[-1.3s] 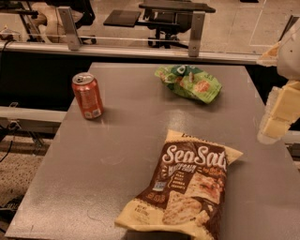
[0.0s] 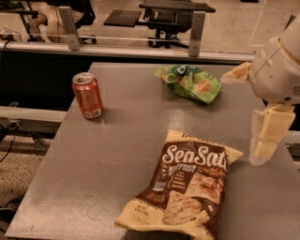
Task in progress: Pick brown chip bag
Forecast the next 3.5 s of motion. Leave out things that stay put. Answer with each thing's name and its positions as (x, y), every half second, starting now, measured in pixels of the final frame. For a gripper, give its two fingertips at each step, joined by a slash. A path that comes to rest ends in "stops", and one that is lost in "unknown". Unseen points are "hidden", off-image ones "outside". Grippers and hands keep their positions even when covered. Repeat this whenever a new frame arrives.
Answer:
brown chip bag: (185, 187) (185, 187) (185, 187) (184, 186) (182, 186) (183, 181) (190, 164) (197, 137)
robot gripper: (221, 80)/(254, 163) (198, 105)/(247, 188) (184, 125)/(240, 207) (179, 135)/(229, 210) (179, 145)/(213, 203) (191, 148)/(209, 180) (200, 133)/(213, 153) (209, 105)/(220, 121)

